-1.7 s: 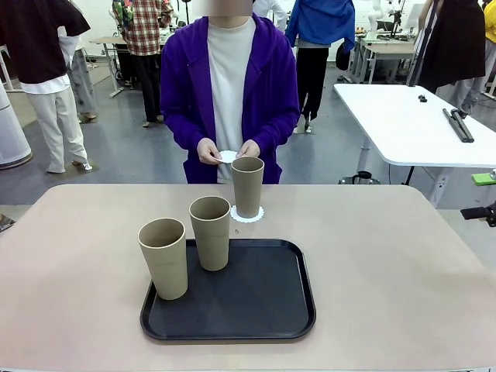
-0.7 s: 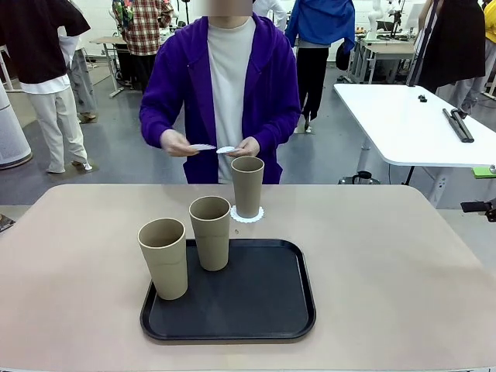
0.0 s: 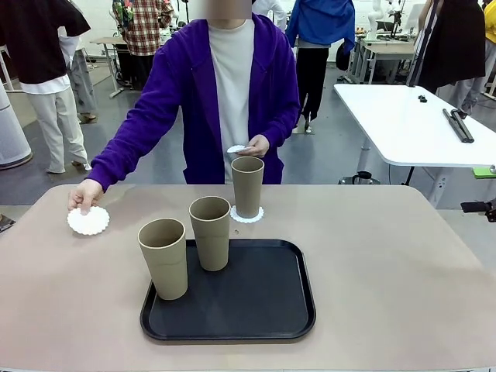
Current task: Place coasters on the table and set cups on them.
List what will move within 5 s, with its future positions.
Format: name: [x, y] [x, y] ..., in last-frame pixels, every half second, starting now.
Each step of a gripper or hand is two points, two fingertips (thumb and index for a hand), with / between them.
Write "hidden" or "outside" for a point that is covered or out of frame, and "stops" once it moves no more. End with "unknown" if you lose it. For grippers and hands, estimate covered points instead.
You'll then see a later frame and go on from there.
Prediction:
white scalloped paper coaster: [240, 149] [237, 152] [233, 155] [227, 159] [221, 163] [230, 165] [239, 165] [242, 165] [243, 166] [238, 168] [234, 167]
hand on the left: [84, 212]/[71, 209] [96, 202]/[84, 196] [126, 190]/[117, 186] [168, 178]/[164, 180] [209, 166]/[211, 173] [226, 164]/[228, 172] [233, 164]/[233, 172] [235, 164]/[235, 172] [236, 165]/[236, 173] [233, 166]/[233, 175] [230, 166]/[232, 174]
hand on the right: [247, 146]/[238, 153] [244, 149]/[235, 155] [239, 153]/[230, 159] [230, 158]/[224, 164] [222, 163]/[218, 168] [235, 162]/[231, 169] [247, 160]/[242, 170] [250, 160]/[246, 170] [251, 161]/[247, 171] [246, 162]/[242, 172] [242, 161]/[238, 171]
robot's left gripper: outside outside outside outside outside outside [32, 206]/[34, 191] [59, 232]/[59, 209] [59, 230]/[60, 208] [73, 217]/[83, 201] [70, 226]/[94, 209]

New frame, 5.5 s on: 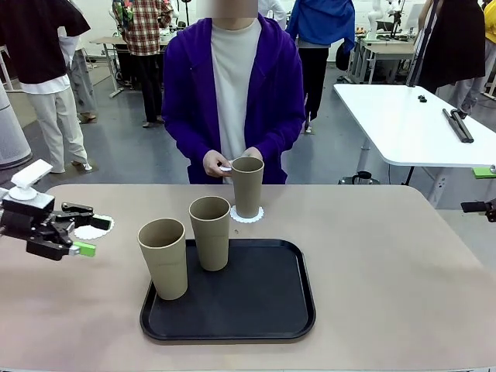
robot's left gripper: [95, 253]/[110, 228] [116, 260]/[127, 235] [113, 256]/[123, 232] [115, 263]/[128, 240] [122, 271]/[138, 248] [131, 272]/[148, 249] [140, 276]/[159, 252] [147, 283]/[167, 258] [151, 287]/[171, 262] [152, 285]/[172, 260] [155, 284]/[174, 259]

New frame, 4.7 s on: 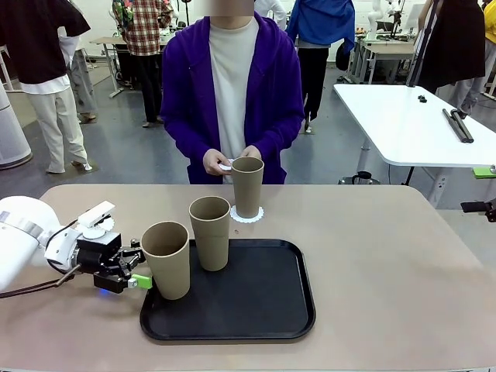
tall beige cup: [167, 260] [169, 259] [172, 260] [172, 260] [167, 253] [136, 212] [106, 163] [105, 162] [90, 149] [75, 138] [73, 136]
robot's left gripper: [153, 285]/[172, 260] [159, 285]/[177, 259] [167, 289]/[186, 263] [175, 288]/[189, 268] [172, 287]/[188, 264] [138, 251]/[157, 225] [108, 193]/[128, 170] [111, 198]/[130, 175] [95, 177]/[106, 159] [84, 160]/[86, 146] [83, 157]/[85, 144]

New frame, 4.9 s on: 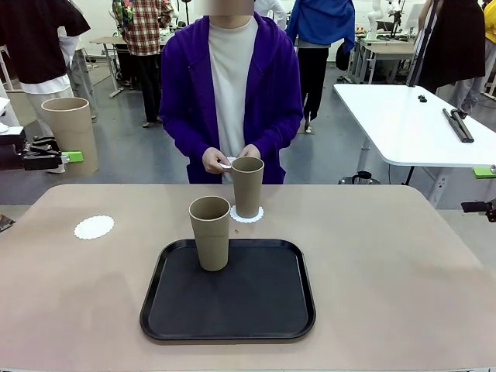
tall beige cup: [73, 136] [74, 139] [66, 144] [70, 170] [75, 187] [81, 197] [82, 200] [81, 203] stops
robot's left gripper: [84, 157]/[85, 145] [84, 160]/[85, 148] [75, 167]/[82, 155] [76, 193]/[85, 178] [83, 211]/[92, 197] [87, 217]/[95, 203] [88, 220]/[97, 206] [85, 224]/[95, 208] [82, 225]/[95, 207] [78, 227]/[91, 209] [70, 233]/[84, 213]

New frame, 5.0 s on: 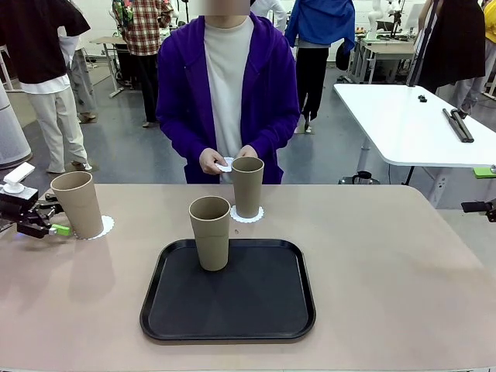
hand on the left: [226, 164]/[222, 171] [224, 163]/[221, 170] [215, 163]/[212, 169] [216, 163]/[214, 169] [221, 163]/[220, 168] [223, 164]/[222, 170] stops
hand on the right: [236, 159]/[233, 169] [233, 160]/[231, 167] [224, 163]/[224, 169] [226, 162]/[225, 168] [234, 160]/[232, 167] [237, 160]/[234, 168] [239, 160]/[236, 168] stops
robot's left gripper: [70, 233]/[84, 213] [55, 227]/[66, 206] [19, 193]/[21, 169] outside/[1, 159] outside outside/[0, 159] outside outside outside outside outside

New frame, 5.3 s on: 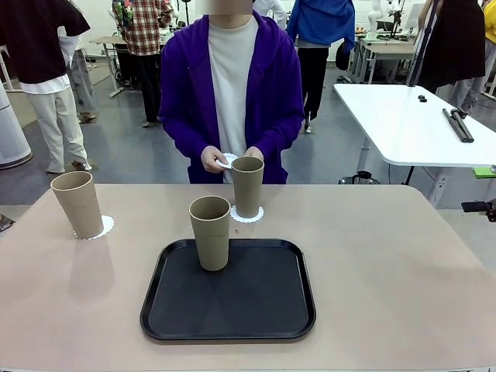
white scalloped paper coaster: [230, 161] [231, 162] [241, 162] [300, 173] [382, 219] [387, 223] stops
hand on the left: [227, 164]/[226, 170] [228, 164]/[226, 170] [229, 162]/[228, 170] [233, 156]/[231, 167] [234, 158]/[232, 168] [231, 158]/[231, 169] [234, 158]/[234, 169] [235, 157]/[235, 169] [226, 157]/[227, 168] [227, 157]/[228, 169] [232, 157]/[232, 169]
hand on the right: [242, 160]/[238, 167] [243, 160]/[238, 167] [253, 160]/[248, 168] [309, 171]/[306, 176] [379, 209]/[388, 206] [368, 201]/[377, 200] [250, 166]/[253, 176] [221, 159]/[223, 172] [213, 158]/[212, 171] [214, 158]/[213, 172] [218, 159]/[218, 172]
robot's right gripper: [464, 207]/[474, 174] [464, 207]/[474, 174] [464, 207]/[474, 174] [464, 207]/[474, 174] [464, 207]/[474, 174] [464, 207]/[474, 174] [464, 207]/[474, 174] [465, 200]/[474, 168] [438, 147]/[434, 127] [354, 156]/[340, 158] [301, 187]/[286, 200]

